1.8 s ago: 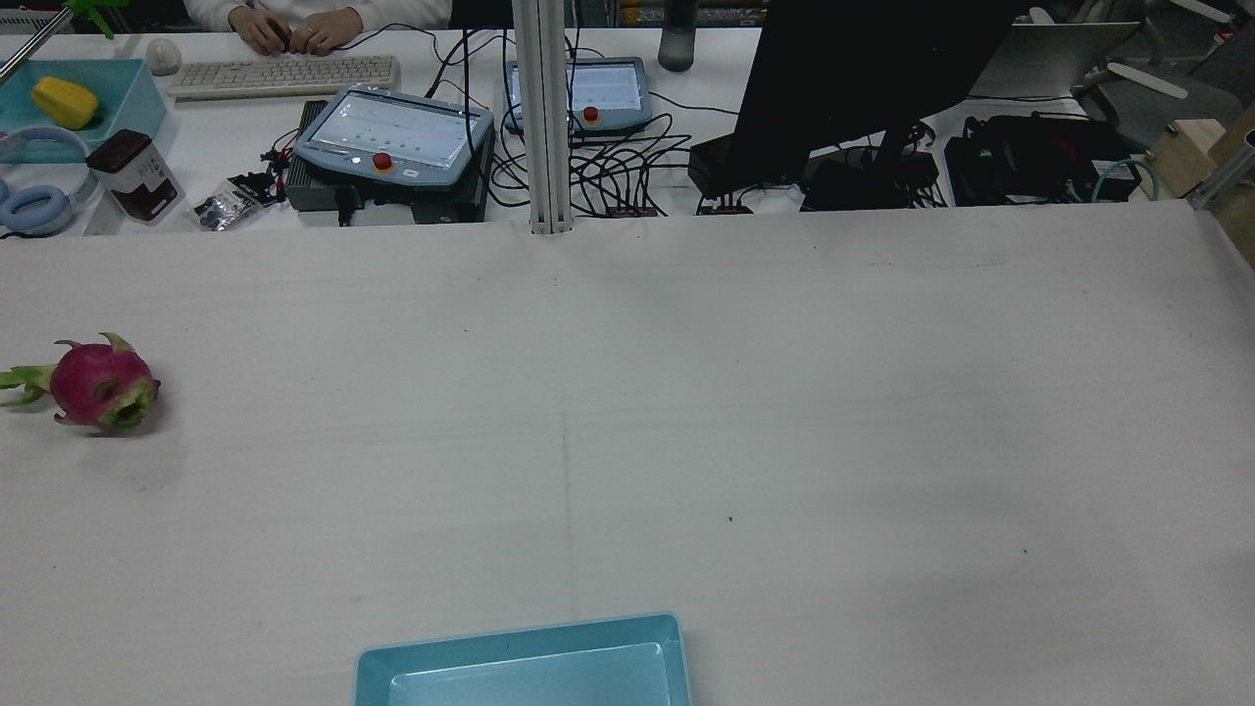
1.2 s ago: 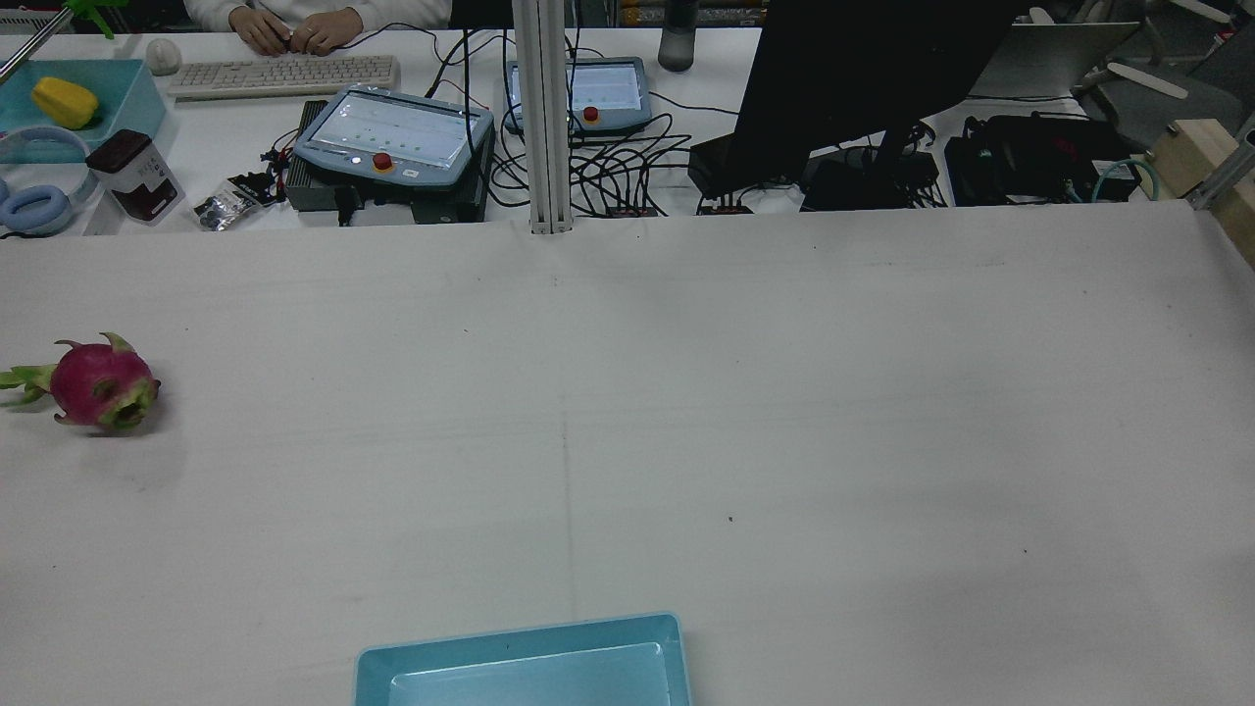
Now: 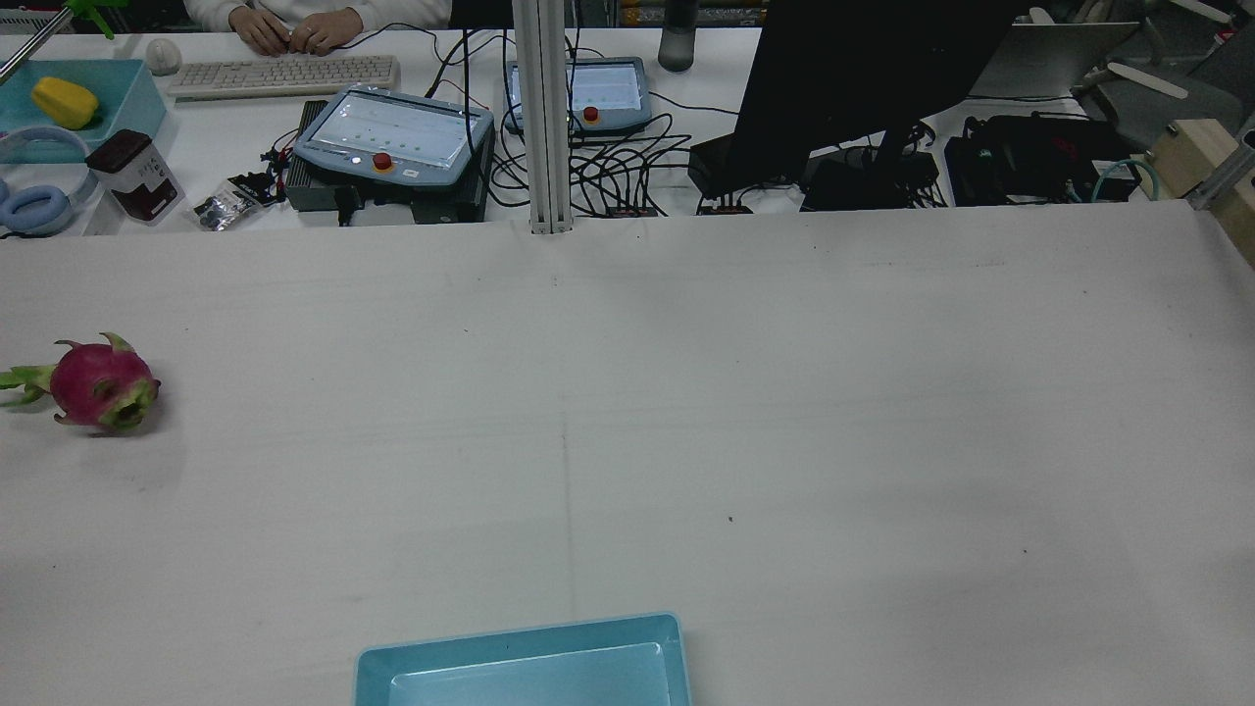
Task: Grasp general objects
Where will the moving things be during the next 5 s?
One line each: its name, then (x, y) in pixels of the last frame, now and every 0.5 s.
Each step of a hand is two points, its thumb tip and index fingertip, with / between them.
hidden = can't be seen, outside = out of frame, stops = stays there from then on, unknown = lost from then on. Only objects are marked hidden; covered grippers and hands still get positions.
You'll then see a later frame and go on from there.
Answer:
five-fingered robot hand: outside outside outside outside outside outside outside outside (15, 350)/(132, 128) (79, 378)/(179, 173) (90, 401)/(186, 207)

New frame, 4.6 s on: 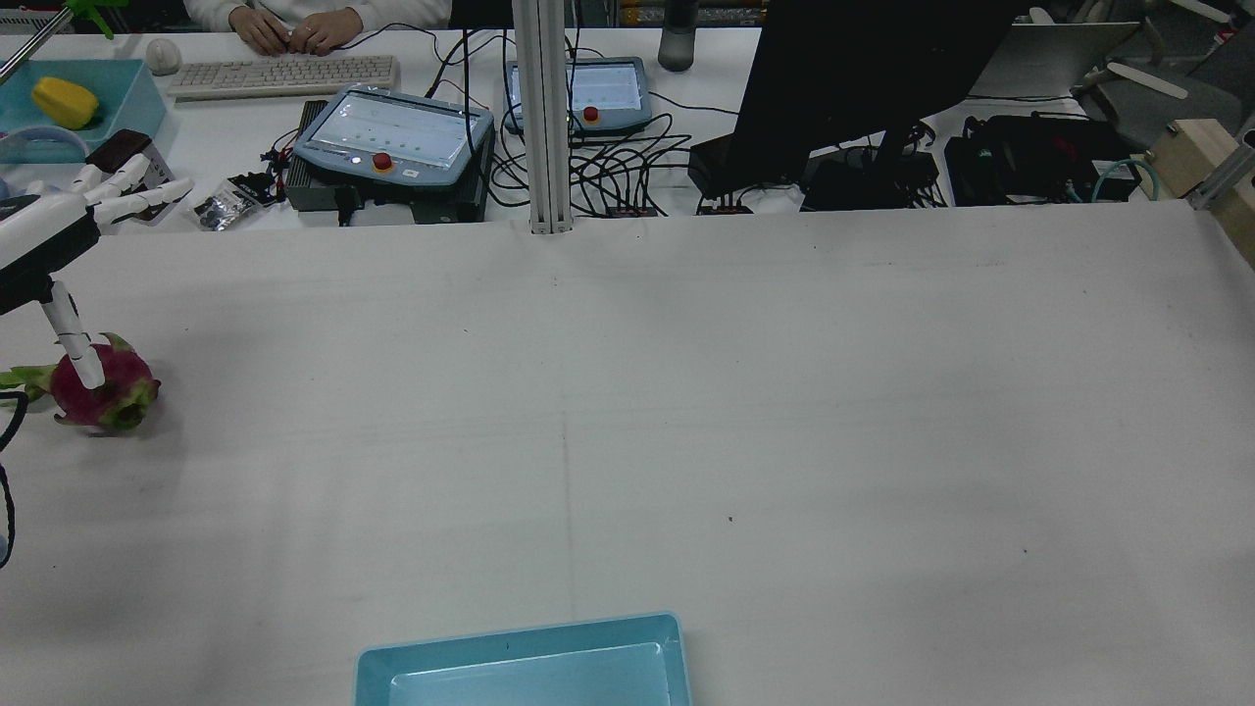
pink dragon fruit: (100, 384) (100, 384) (100, 384) (100, 384) (100, 384) (100, 384) (101, 385) (101, 388) (97, 365) (67, 282) (10, 191)
five-fingered robot hand: (94, 384)/(190, 184) (88, 407)/(185, 214) (82, 430)/(180, 244) (81, 448)/(174, 269) (85, 456)/(174, 282) (91, 459)/(179, 291) (95, 463)/(168, 315) (88, 469)/(144, 346) (90, 448)/(124, 331) (89, 363)/(81, 240) (24, 271)/(22, 141)

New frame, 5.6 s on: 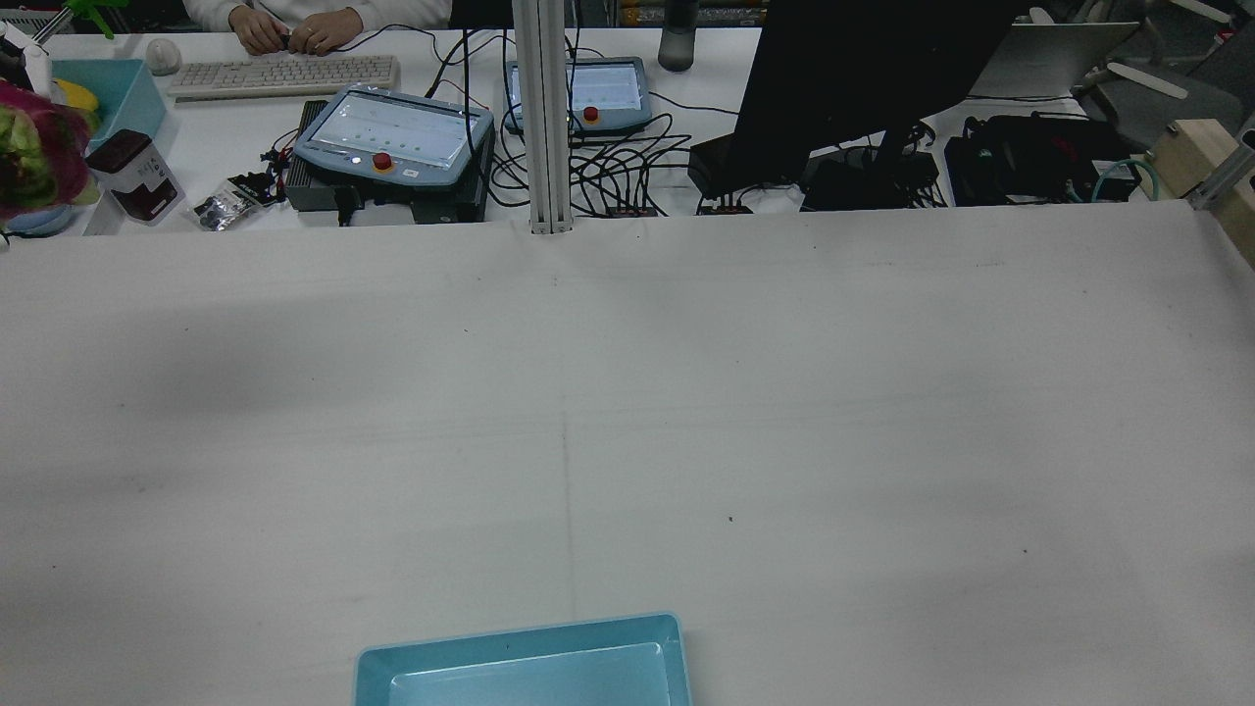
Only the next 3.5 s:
pink dragon fruit: (20, 153) (87, 191) (184, 272) (239, 340) (331, 454) (381, 529) (414, 588) (447, 646)
five-fingered robot hand: (4, 247)/(49, 102) (65, 317)/(127, 143) (140, 404)/(227, 225) (178, 480)/(286, 289) (253, 585)/(381, 405) (295, 636)/(434, 485) (323, 666)/(468, 551) (351, 696)/(503, 617)

